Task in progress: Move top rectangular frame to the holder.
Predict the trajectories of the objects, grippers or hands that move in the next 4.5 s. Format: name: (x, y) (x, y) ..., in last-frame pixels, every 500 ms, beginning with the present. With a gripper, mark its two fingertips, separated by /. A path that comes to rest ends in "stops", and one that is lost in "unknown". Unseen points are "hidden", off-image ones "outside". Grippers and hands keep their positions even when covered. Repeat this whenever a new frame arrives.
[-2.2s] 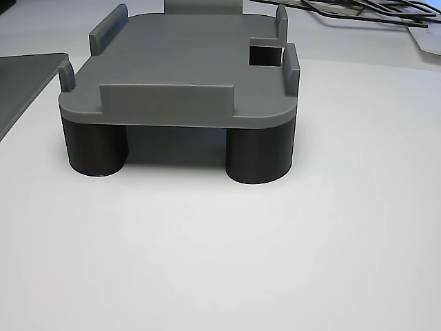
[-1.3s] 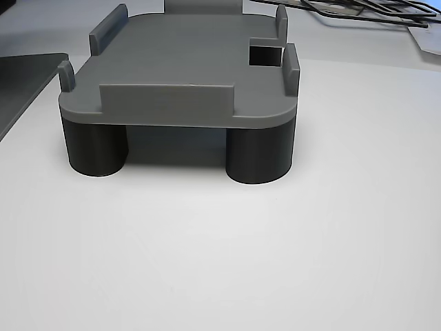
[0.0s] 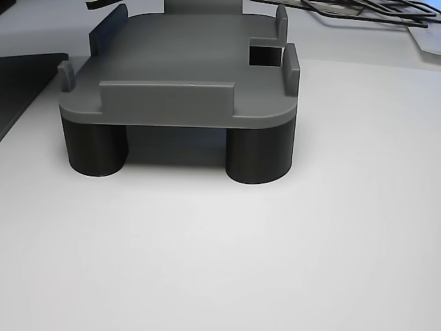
black rectangular frame with beige tape: (105, 3) (144, 10) (182, 17) (188, 24) (185, 32) (185, 35) (187, 47) (187, 54) stops
black robot gripper: outside outside (83, 48)/(99, 43) (81, 52)/(98, 47) (79, 56)/(96, 51) (79, 59)/(95, 54) outside outside outside outside

